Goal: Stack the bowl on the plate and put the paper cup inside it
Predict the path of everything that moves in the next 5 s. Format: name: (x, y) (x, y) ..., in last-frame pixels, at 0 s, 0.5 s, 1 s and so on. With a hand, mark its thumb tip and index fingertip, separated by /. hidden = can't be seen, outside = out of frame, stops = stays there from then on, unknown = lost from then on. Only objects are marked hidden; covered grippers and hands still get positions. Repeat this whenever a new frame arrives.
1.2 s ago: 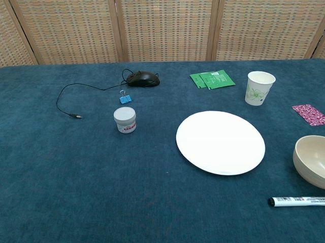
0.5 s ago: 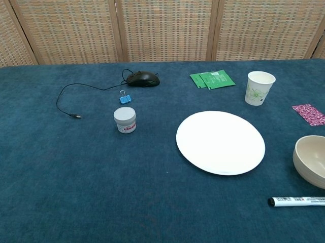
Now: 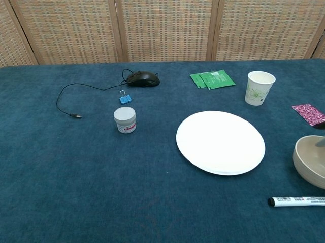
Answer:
beige bowl: (321, 162) (318, 161) (305, 142) (272, 118) (215, 110) (207, 121) (212, 126) (220, 129) stops
right robot hand: (324, 170)/(316, 145) (324, 171)/(322, 160) (324, 149)/(324, 143) (301, 124)/(299, 120) (241, 115)/(236, 111) (228, 125)/(224, 121) (236, 132)/(219, 119) (257, 121)/(220, 89) (260, 78)/(235, 52) (262, 80)/(245, 62) (266, 94)/(254, 83)

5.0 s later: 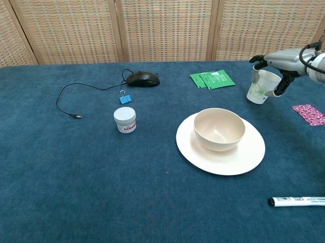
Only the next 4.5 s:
white paper cup with green leaf print: (263, 87) (259, 88) (259, 88) (256, 70) (252, 58) (238, 94) (230, 107) (225, 119) (223, 123) (220, 124)
right robot hand: (266, 94)/(254, 83) (265, 84)/(253, 72) (271, 94)/(263, 83) (265, 75)/(264, 71) (266, 64)/(265, 59) (257, 99)/(255, 94) (247, 110)/(244, 107) (242, 121)/(237, 119) (273, 114)/(251, 84) (313, 103)/(271, 38)

